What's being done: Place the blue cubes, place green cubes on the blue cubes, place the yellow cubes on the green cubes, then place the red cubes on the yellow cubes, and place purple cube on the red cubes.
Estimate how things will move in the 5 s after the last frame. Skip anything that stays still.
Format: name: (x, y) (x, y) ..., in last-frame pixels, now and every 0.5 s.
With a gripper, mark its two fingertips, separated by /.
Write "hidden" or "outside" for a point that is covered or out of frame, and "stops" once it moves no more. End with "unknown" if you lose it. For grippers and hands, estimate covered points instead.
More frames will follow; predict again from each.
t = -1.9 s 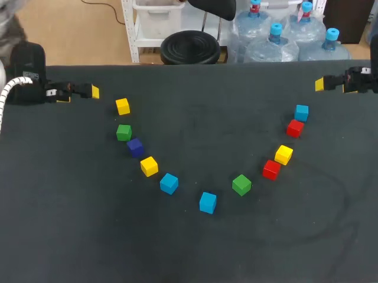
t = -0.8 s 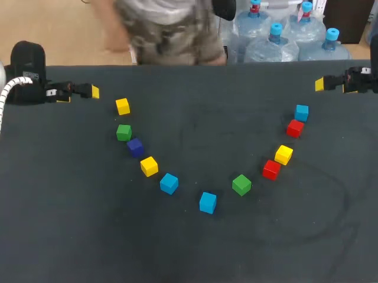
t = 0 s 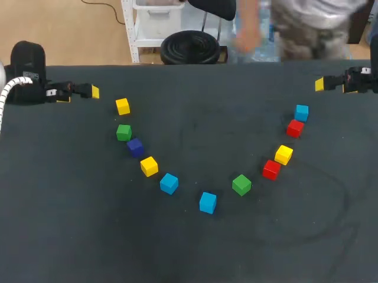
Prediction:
robot's right gripper: (318, 88)/(344, 90) (318, 88)/(344, 90) (318, 88)/(344, 90) (318, 88)/(344, 90) (330, 87)/(355, 78) (332, 123)/(344, 100) (320, 114)/(324, 85) (298, 109)/(300, 84) (308, 111)/(306, 90) (306, 116)/(304, 97) (301, 117)/(301, 106)

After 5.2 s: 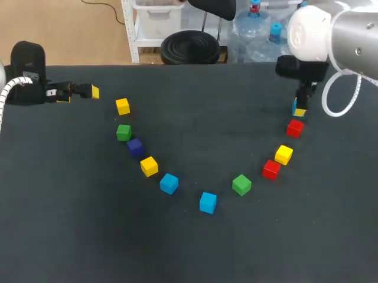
light blue cube: (299, 108) (281, 110) (255, 122) (243, 133) (235, 142) (234, 143) (234, 143) (234, 143) (234, 143) (234, 143) hidden
robot's right gripper: (299, 115)/(298, 108) (283, 111)/(282, 105) (254, 127)/(254, 121) (244, 142)/(244, 135) (235, 149)/(234, 140) (235, 152)/(234, 141) (233, 152)/(232, 127) (235, 155)/(238, 132) (236, 166)/(239, 142) (240, 172)/(244, 148) (214, 203)/(224, 175)

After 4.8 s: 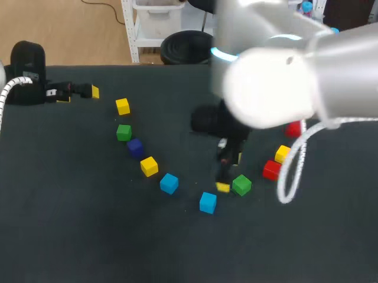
light blue cube: (208, 203) (208, 203) (208, 203) (209, 199) (212, 177) (214, 160) (215, 151) (215, 142) (217, 141) (220, 144) (221, 143)
robot's right gripper: (225, 190)/(234, 165) (211, 217)/(221, 187) (206, 221)/(214, 191) (206, 207)/(208, 196) (208, 186)/(209, 175) (217, 155)/(217, 145) (218, 139)/(216, 131) (217, 140)/(217, 131) (219, 144)/(219, 136) stops

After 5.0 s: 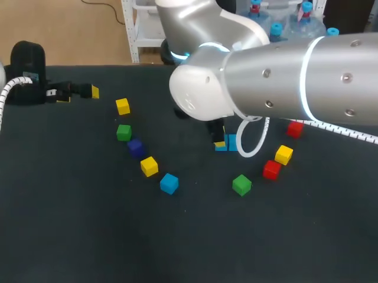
robot's right gripper: (222, 145)/(222, 137) (220, 145)/(220, 137) (220, 144)/(220, 136) (220, 145)/(220, 137) (221, 153)/(220, 131) (218, 147)/(218, 138) stops

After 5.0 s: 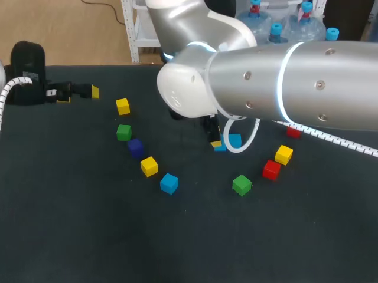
robot's right gripper: (218, 145)/(217, 137) (218, 147)/(217, 137) (210, 148)/(210, 124) (213, 124)/(217, 96) (241, 130)/(250, 101) (266, 146)/(280, 115) (267, 151)/(281, 119) (253, 133)/(271, 104) (275, 108)/(301, 88) (285, 102)/(318, 89) (293, 81)/(330, 71)

